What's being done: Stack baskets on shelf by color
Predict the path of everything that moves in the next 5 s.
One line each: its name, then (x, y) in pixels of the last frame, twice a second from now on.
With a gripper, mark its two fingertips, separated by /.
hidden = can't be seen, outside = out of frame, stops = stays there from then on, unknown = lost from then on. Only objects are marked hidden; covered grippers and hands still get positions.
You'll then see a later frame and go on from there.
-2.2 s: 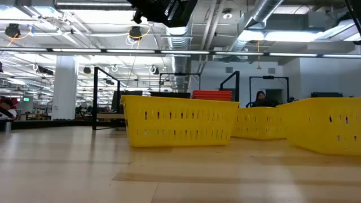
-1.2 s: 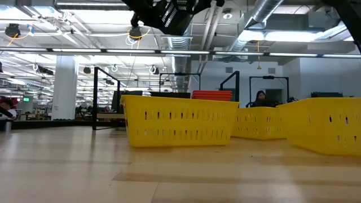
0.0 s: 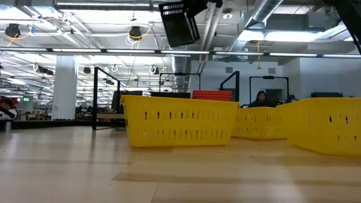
black plastic basket: (179, 24) (174, 24) (165, 40) (161, 61) (177, 68) (182, 43) (187, 18) (186, 21) (178, 65) (178, 73) (178, 81)
robot's left gripper: outside outside (83, 0)/outside (82, 3)/(87, 1) stops
robot's right gripper: (187, 16)/(187, 16) (182, 24)/(182, 24) (176, 39)/(177, 39) (171, 60)/(171, 60) (183, 64)/(183, 64) (227, 10)/(227, 10) outside (192, 16)/(192, 17) (186, 65)/(186, 65) (182, 80)/(182, 81) (185, 82)/(185, 82)

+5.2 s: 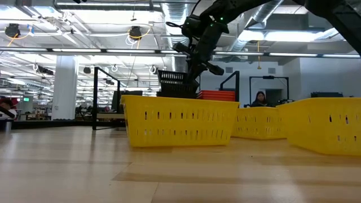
black plastic basket: (178, 84) (178, 90) (175, 92) (174, 93) (174, 94) (174, 94) (174, 94) (174, 94) (174, 97) (175, 99) (176, 100)
robot's left gripper: (80, 4)/(85, 3) (80, 4)/(85, 3) (80, 4)/(85, 3) (80, 4)/(85, 3) (79, 5)/(85, 4) (77, 6)/(83, 5) (77, 6)/(83, 5) (76, 7)/(82, 6) (76, 7)/(81, 6) (74, 7)/(80, 6) (73, 8)/(79, 7)
robot's right gripper: (186, 83)/(186, 83) (187, 90)/(188, 90) (178, 85)/(183, 88) (172, 53)/(177, 58) (160, 73)/(163, 76) (159, 78)/(162, 80) (160, 69)/(162, 70) (162, 76)/(163, 76) (161, 91)/(161, 92) (166, 106)/(166, 107) (158, 85)/(159, 85)

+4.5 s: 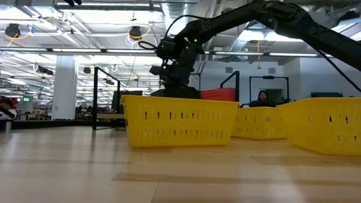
black plastic basket: (175, 99) (176, 100) (175, 100) (169, 101) (166, 101) stops
stack of black baskets: (179, 103) (178, 104) (175, 104) (169, 104) (166, 104) stops
stack of red baskets: (217, 101) (216, 103) (215, 103) (213, 103) (213, 103) (213, 103) (210, 103) (207, 103) stops
robot's left gripper: (74, 7)/(80, 6) (73, 8)/(79, 7) (73, 8)/(79, 7) (73, 8)/(79, 7) (73, 8)/(79, 7) (72, 9)/(78, 7) (71, 9)/(77, 8) (71, 9)/(77, 8) (71, 9)/(77, 8) (71, 9)/(77, 8) (83, 15)/(88, 11)
robot's right gripper: (166, 106)/(166, 107) (158, 85)/(159, 85) (159, 100)/(159, 100) (161, 96)/(161, 96) (182, 74)/(182, 74) (210, 84)/(211, 84) (214, 97)/(214, 97) (193, 98)/(193, 98) (197, 100)/(197, 100) (197, 100)/(197, 100) (189, 52)/(190, 52)

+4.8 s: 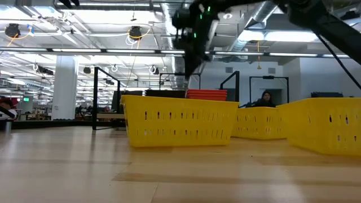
yellow plastic basket: (179, 121) (179, 121) (179, 121) (179, 121) (179, 121) (179, 121) (181, 114) (166, 58) (138, 7) (138, 32) (125, 44)
robot's left gripper: (72, 9)/(78, 7) (120, 35)/(122, 29) (171, 48)/(171, 41) (182, 56)/(183, 52) (151, 84)/(151, 79) (145, 116)/(148, 111) (147, 114)/(147, 114) (164, 38)/(164, 38) outside (127, 32)/(127, 32) (107, 40)/(107, 40)
robot's right gripper: (187, 79)/(187, 79) (211, 3)/(211, 3) outside outside outside outside outside outside outside outside outside

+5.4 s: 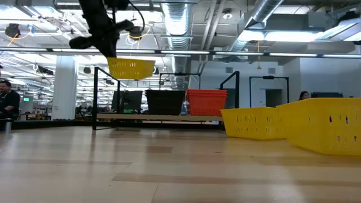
black plastic basket: (165, 101) (165, 101) (167, 101) (167, 101) (168, 101) (169, 101) (169, 101) (175, 101) stops
stack of black baskets: (165, 104) (165, 104) (167, 104) (167, 104) (168, 104) (169, 104) (169, 104) (175, 104) stops
stack of red baskets: (206, 103) (206, 103) (207, 103) (207, 103) (207, 103) (208, 103) (208, 103) (213, 103) stops
yellow plastic basket: (130, 68) (128, 87) (129, 94) (128, 95) (129, 94) (132, 94) (133, 96) (133, 102) stops
robot's left gripper: (113, 63)/(113, 63) (112, 82)/(112, 82) (113, 90)/(113, 90) (114, 91)/(114, 91) (110, 91)/(110, 91) (117, 89)/(118, 89) (116, 88)/(122, 87) (118, 77)/(124, 75) (124, 43)/(130, 38) (126, 2)/outside (132, 19)/(136, 15)
robot's right gripper: outside outside outside outside outside outside outside outside outside outside (279, 55)/(281, 55)

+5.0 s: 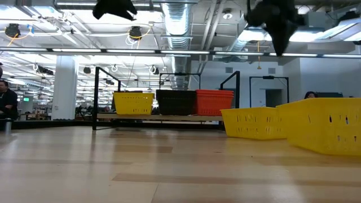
yellow plastic basket: (259, 123) (259, 123) (253, 118) (243, 111) (228, 88) (202, 25) (207, 50) (185, 47) (188, 34) (179, 34) (165, 45)
robot's left gripper: (132, 19)/(136, 15) (140, 34)/(144, 29) (140, 35)/(145, 31) (140, 35)/(144, 31) (140, 35)/(144, 31) (162, 30)/(166, 24) (173, 18)/(177, 6) (172, 39)/(178, 31) (178, 41)/(179, 39) (175, 44)/(175, 44) (137, 54)/(137, 54)
robot's right gripper: (279, 55)/(281, 55) (283, 94)/(289, 92) (276, 114)/(283, 113) (275, 124)/(278, 124) (232, 81)/(233, 81) (212, 18)/(212, 18) (214, 46)/(214, 46) (190, 32)/(190, 32) (193, 24)/(194, 24) outside outside

